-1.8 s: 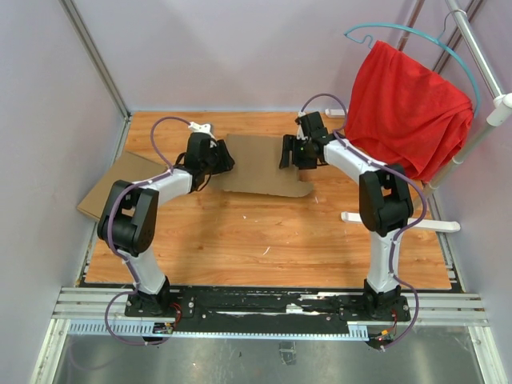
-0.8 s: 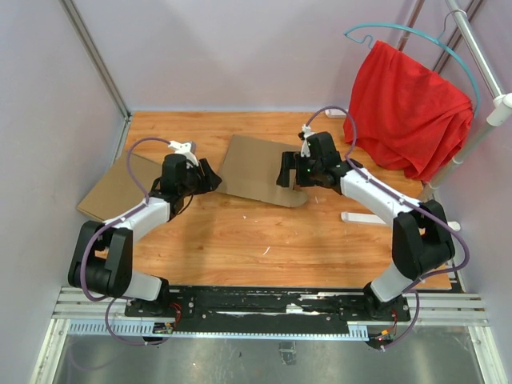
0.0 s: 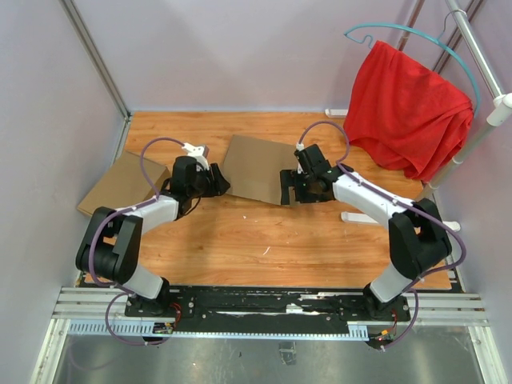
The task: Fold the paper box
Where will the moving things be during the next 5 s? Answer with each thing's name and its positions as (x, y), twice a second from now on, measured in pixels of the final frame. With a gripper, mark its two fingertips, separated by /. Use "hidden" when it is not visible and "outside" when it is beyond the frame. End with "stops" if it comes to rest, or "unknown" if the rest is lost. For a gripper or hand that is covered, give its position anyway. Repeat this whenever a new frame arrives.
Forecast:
brown cardboard box: (260, 170) (257, 167) (256, 162) (256, 161) (257, 159) (258, 157) stops
robot's left gripper: (218, 185)/(229, 184) (225, 187)/(235, 187) (230, 185)/(240, 185) (198, 159)/(212, 154) (213, 158)/(224, 155) (221, 159)/(231, 156) (210, 150)/(228, 144) (208, 167)/(225, 163) (217, 170)/(233, 168) (219, 172)/(235, 170) (224, 172)/(239, 171)
robot's right gripper: (283, 203)/(308, 201) (277, 202)/(302, 201) (276, 181)/(301, 180) (272, 157)/(296, 157) (271, 162)/(293, 164) (273, 152)/(294, 154) (285, 150)/(308, 152) (287, 170)/(311, 170) (283, 174)/(307, 172) (283, 179)/(306, 176) (276, 180)/(299, 176)

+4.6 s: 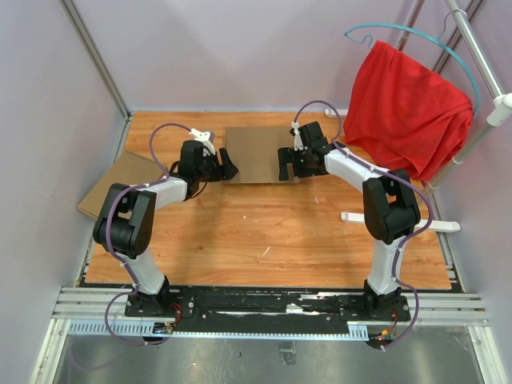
robot's left gripper: (221, 171)/(237, 170) (224, 174)/(238, 173) (223, 174)/(238, 172) (222, 175)/(237, 172) (222, 175)/(237, 172) (223, 175)/(238, 173) (224, 177)/(238, 175) (222, 182)/(236, 180) (217, 182)/(231, 180) (214, 179)/(229, 178) (218, 182)/(232, 182)
robot's right gripper: (280, 179)/(303, 176) (277, 181)/(299, 178) (278, 179)/(300, 177) (278, 180)/(299, 178) (277, 180)/(298, 179) (277, 178)/(299, 177) (278, 184)/(299, 183) (280, 188)/(302, 186) (283, 185)/(304, 182) (278, 124)/(300, 121) (273, 117)/(290, 118)

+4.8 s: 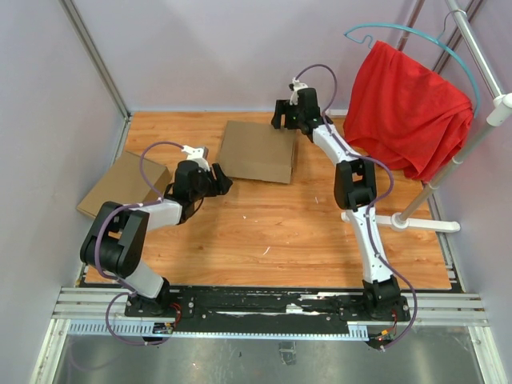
brown cardboard box: (258, 152) (254, 149) (256, 149) (256, 150) (254, 151) (254, 151) (254, 151) (255, 153) (260, 167) (262, 188) (262, 194)
robot's left gripper: (218, 182)/(231, 181) (209, 176)/(226, 173) (199, 114)/(217, 107) (218, 129)/(231, 125) (225, 136)/(236, 132) (219, 140)/(231, 135) (213, 128)/(226, 124) (221, 142)/(232, 138) (224, 160)/(235, 156) (222, 179)/(236, 175) (205, 192)/(221, 187)
robot's right gripper: (273, 123)/(291, 122) (276, 119)/(292, 120) (287, 115)/(307, 118) (288, 135)/(308, 140) (282, 146)/(301, 151) (282, 147)/(302, 152) (283, 148)/(303, 153) (282, 149)/(302, 154) (276, 163)/(297, 166) (280, 190)/(304, 190) (290, 186)/(316, 184)

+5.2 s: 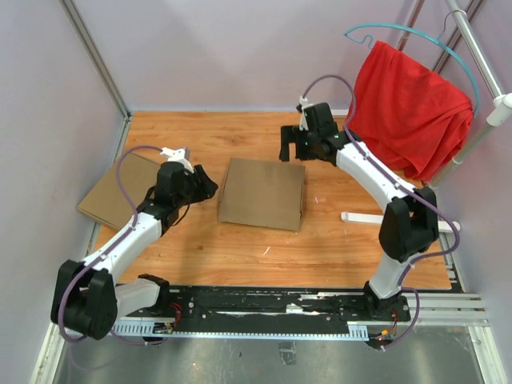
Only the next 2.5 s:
brown cardboard box: (262, 194) (262, 194) (263, 194) (267, 195) (272, 197) (274, 196)
robot's left gripper: (205, 188)/(216, 185) (217, 207)/(217, 207) (224, 222)/(224, 222) (233, 219)/(233, 219) (239, 222)/(240, 222) (225, 222)/(236, 221)
robot's right gripper: (281, 158)/(307, 155) (276, 153)/(277, 153) (271, 156)/(274, 155) (263, 170)/(266, 169) (263, 168)/(266, 166) (257, 146)/(275, 138)

